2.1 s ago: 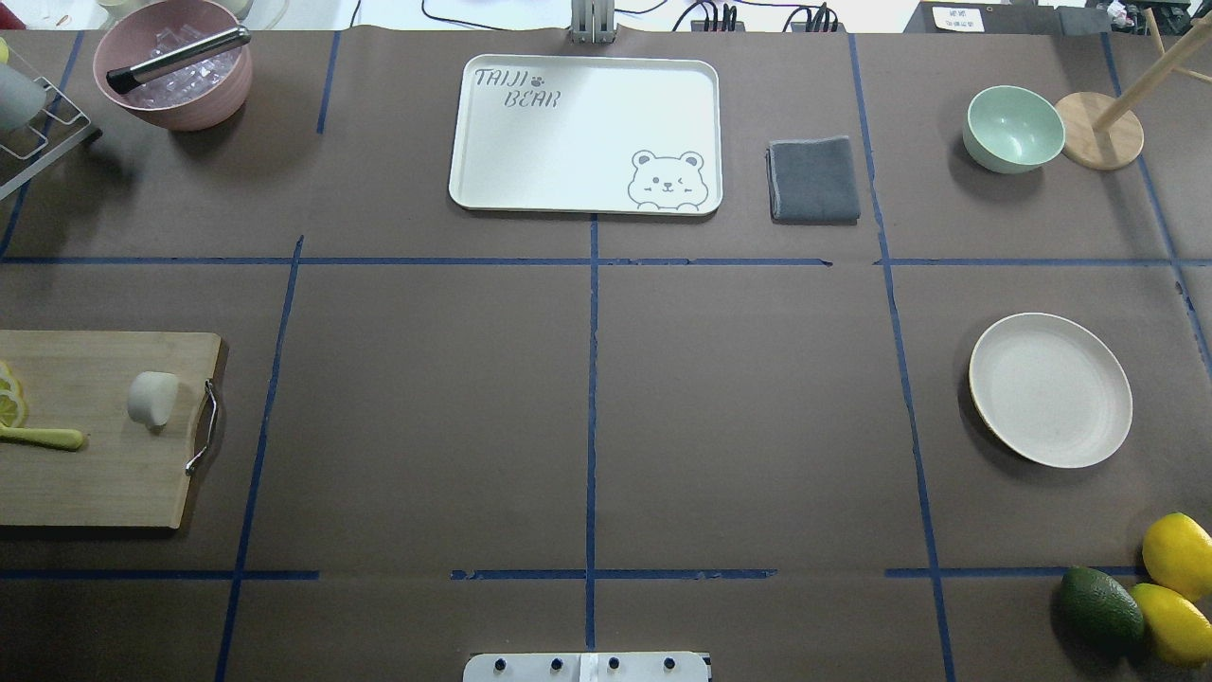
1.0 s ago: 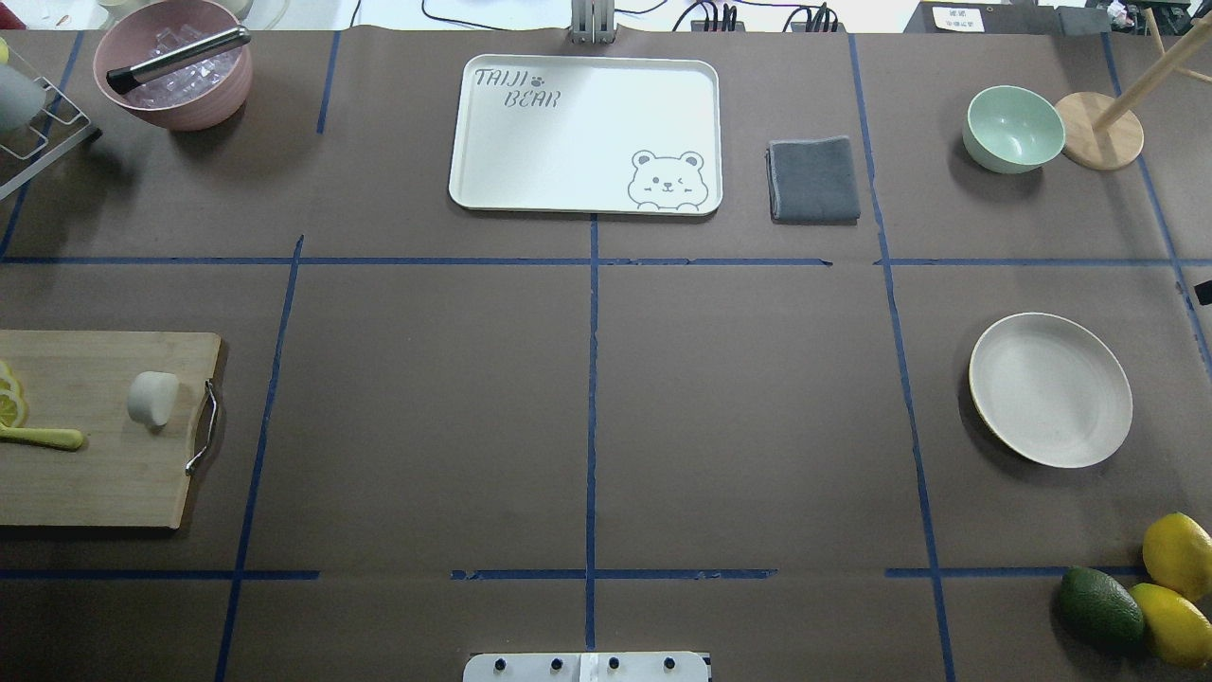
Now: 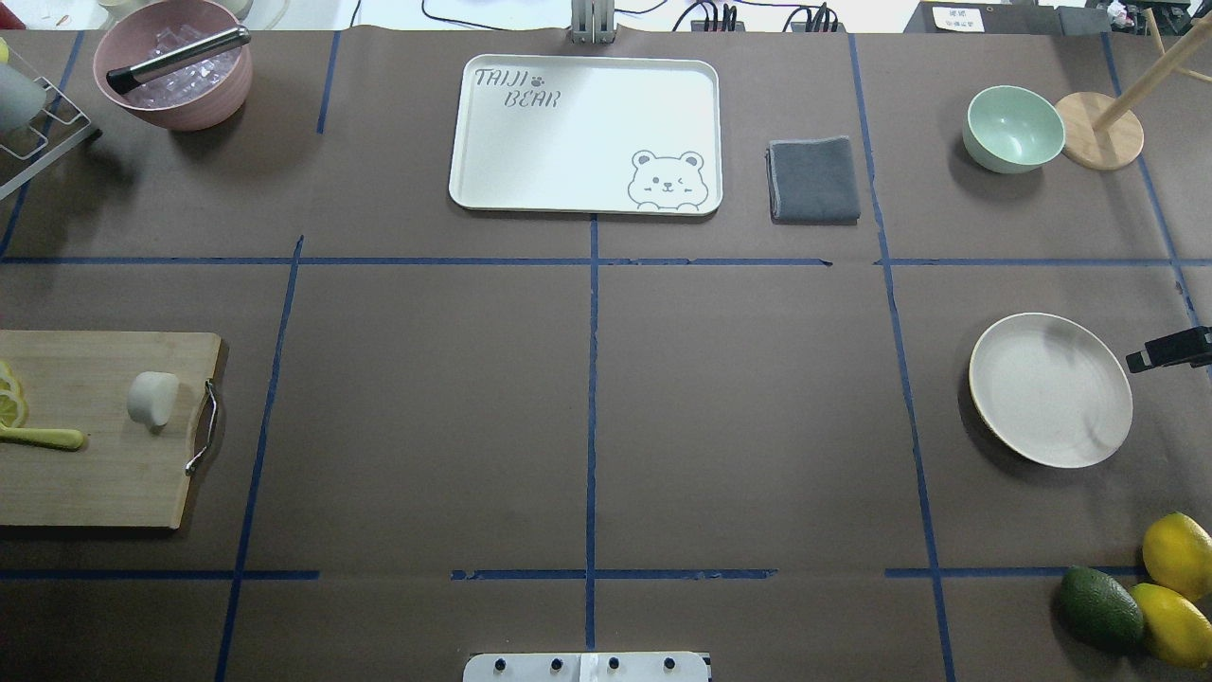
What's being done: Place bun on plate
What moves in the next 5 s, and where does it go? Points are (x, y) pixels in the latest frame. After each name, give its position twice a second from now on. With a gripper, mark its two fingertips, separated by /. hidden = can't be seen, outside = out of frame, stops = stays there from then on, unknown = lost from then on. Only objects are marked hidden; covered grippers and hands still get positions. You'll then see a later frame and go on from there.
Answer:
white round plate: (1051, 390) (1051, 390) (1051, 391) (1046, 396) (1016, 387) (846, 309) (758, 321) (670, 334) (582, 346) stops
robot's right gripper: (1131, 364)/(1188, 359) (1113, 385)/(1166, 379) (1102, 400)/(1146, 393) (1100, 392)/(1114, 390) (1067, 357)/(1070, 357) (909, 307)/(912, 307) (719, 311)/(723, 311) (652, 339)/(655, 340) (646, 356)/(659, 359) (664, 312)/(724, 328) (800, 251)/(868, 255)

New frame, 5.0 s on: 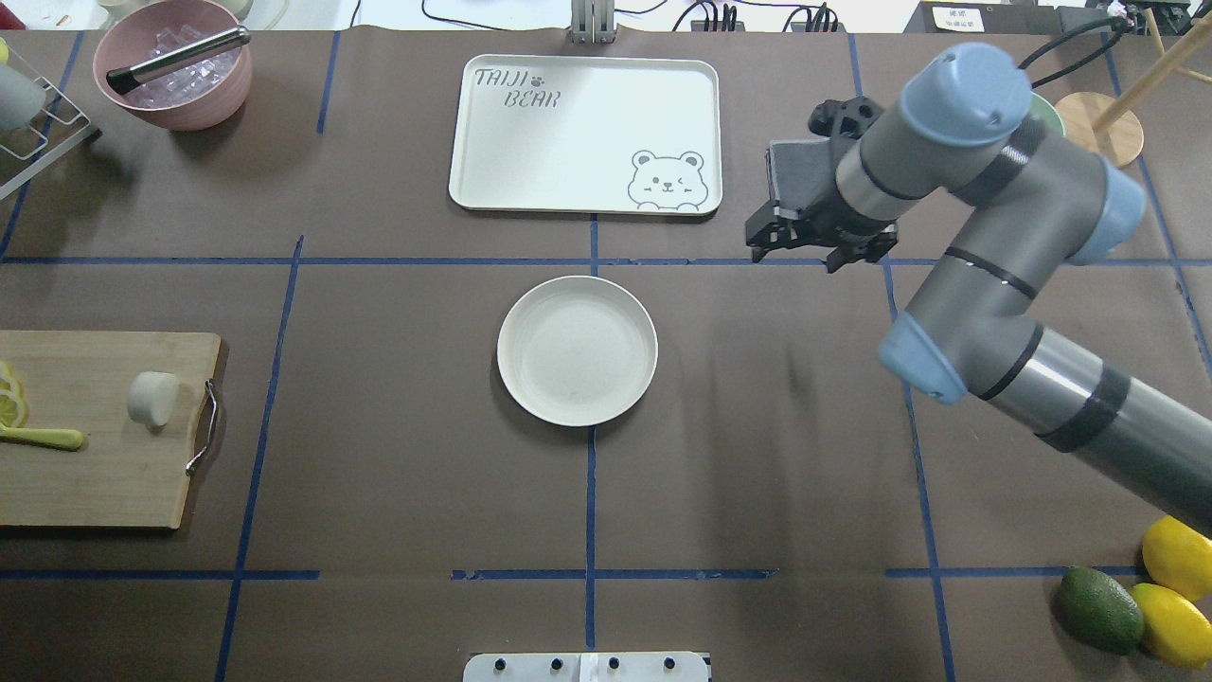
white bun: (153, 398) (153, 398) (153, 398) (153, 398) (153, 398) (153, 398) (153, 398) (153, 398) (153, 398) (167, 391) (206, 373)
robot's left gripper: outside outside outside outside outside outside outside/(36, 285) (57, 318)/(127, 329) (101, 352)/(168, 367) (113, 374)/(178, 390) (137, 391)/(180, 403)
robot's right gripper: (797, 252)/(865, 256) (1036, 250)/(1103, 237) outside outside outside outside outside outside stops

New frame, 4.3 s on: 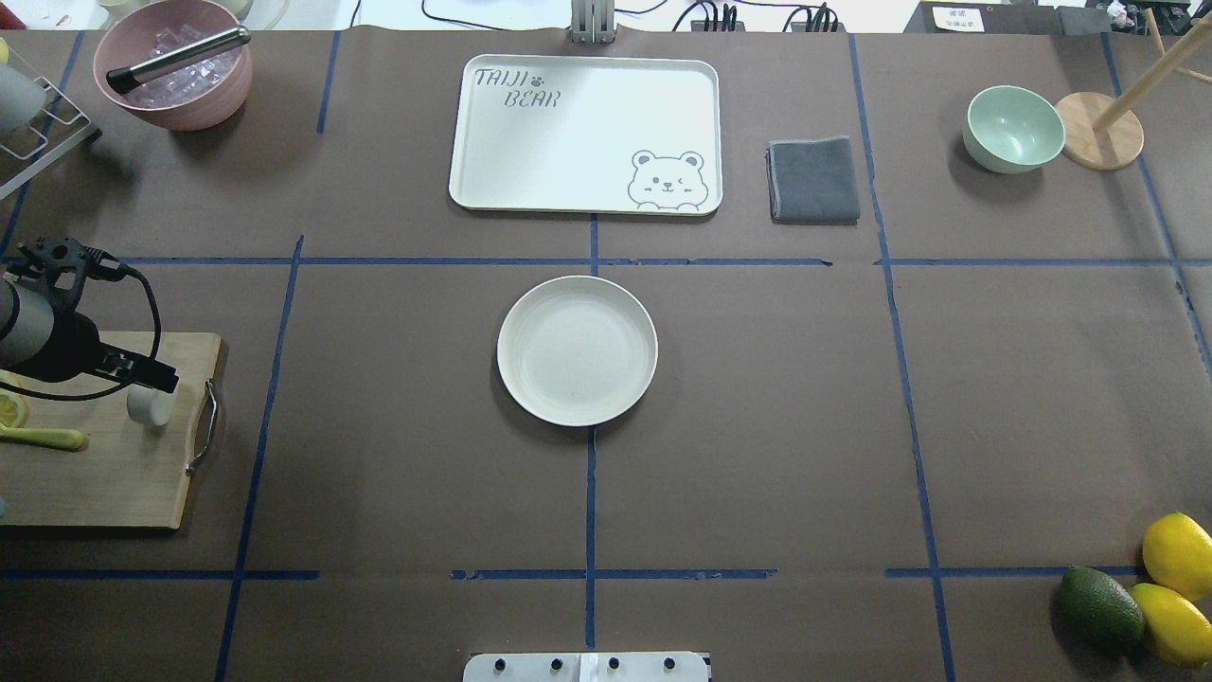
white bun: (151, 398) (191, 380) (230, 363) (269, 346) (438, 358) (533, 363) (583, 360) stops
robot's left gripper: (109, 366)/(175, 382) (124, 385)/(183, 401) (157, 392)/(179, 398) (246, 346)/(270, 350) (438, 352)/(465, 352) (548, 367)/(574, 366) (572, 356)/(598, 355) (560, 350)/(612, 349) (471, 317)/(547, 323) (158, 230)/(234, 256) outside

